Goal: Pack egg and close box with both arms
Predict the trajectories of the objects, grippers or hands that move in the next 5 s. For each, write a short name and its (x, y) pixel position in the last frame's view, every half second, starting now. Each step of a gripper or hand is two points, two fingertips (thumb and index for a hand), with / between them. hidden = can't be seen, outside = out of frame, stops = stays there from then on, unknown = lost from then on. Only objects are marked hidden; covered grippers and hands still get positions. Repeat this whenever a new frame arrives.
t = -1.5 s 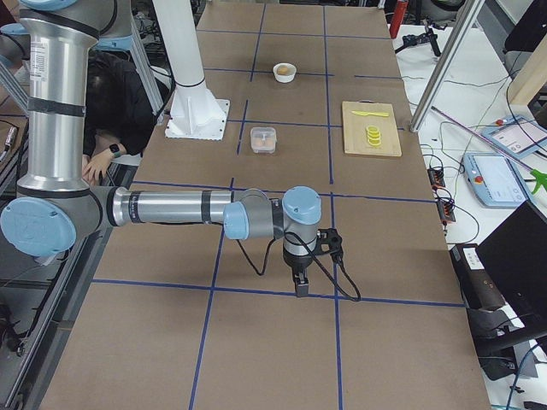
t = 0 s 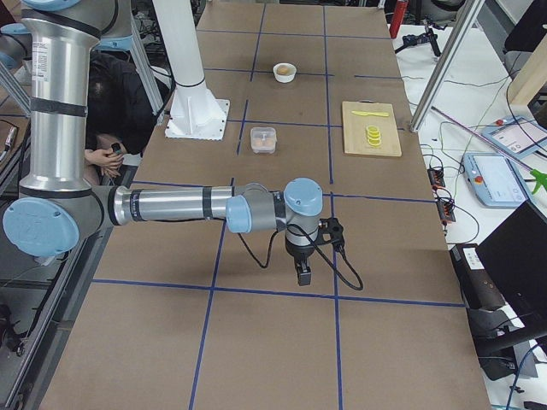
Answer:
left gripper: outside outside outside (312, 26)/(320, 21) (303, 42)/(308, 38) (294, 59)/(295, 55) (289, 66)/(289, 62) (285, 69)/(285, 65) (283, 72)/(283, 68) stops
hand on the right: (104, 167)/(111, 177) (109, 161)/(112, 175) (113, 156)/(113, 173) (117, 150)/(114, 171) stops

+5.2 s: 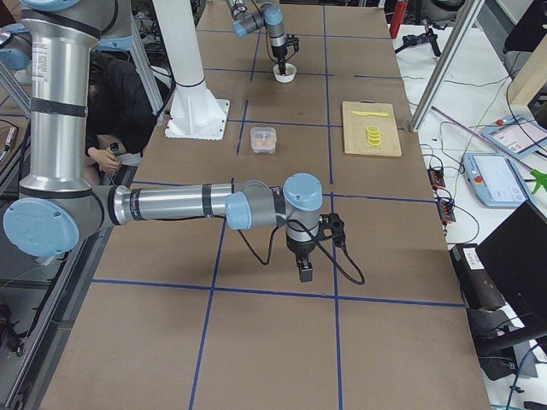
brown egg: (283, 70) (290, 66) (302, 61) (303, 69) (292, 89) (281, 109) (275, 121) (272, 126) (269, 132) stops
left gripper: (283, 74)/(283, 70) (289, 69)/(291, 64) (299, 64)/(304, 59) (298, 73)/(306, 67) (287, 92)/(296, 87) (276, 111)/(286, 107) (270, 122)/(281, 119) (266, 126)/(277, 124) (261, 126)/(278, 124) (272, 110)/(292, 106) (297, 81)/(314, 74)
right gripper: (306, 281)/(306, 276) (307, 280)/(307, 275) (308, 279)/(308, 274) (308, 281)/(308, 276) (308, 283)/(308, 278) (307, 286)/(307, 281) (306, 288)/(306, 283) (305, 290)/(305, 285) stops

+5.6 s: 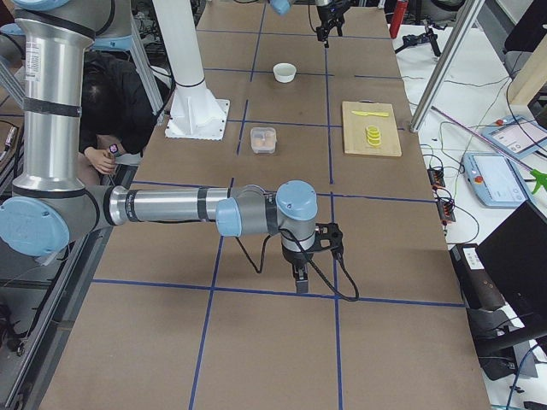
right gripper: (302, 293)/(302, 288) (304, 291)/(304, 285) (308, 274)/(308, 269) (313, 255)/(313, 250) (294, 210)/(299, 209) (274, 181)/(280, 181) (268, 158)/(275, 158) (263, 134)/(271, 134) (275, 148)/(282, 147) (289, 165)/(295, 164) (290, 208)/(294, 206)

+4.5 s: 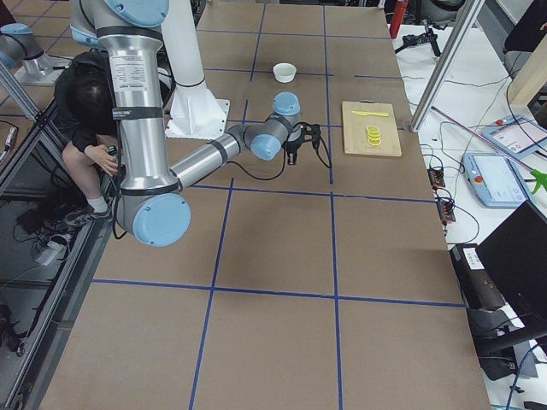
right gripper: (289, 165)/(295, 164) (290, 208)/(294, 206) (292, 251)/(294, 248) (293, 295)/(293, 290) (284, 306)/(284, 301) (275, 317)/(276, 311) stops

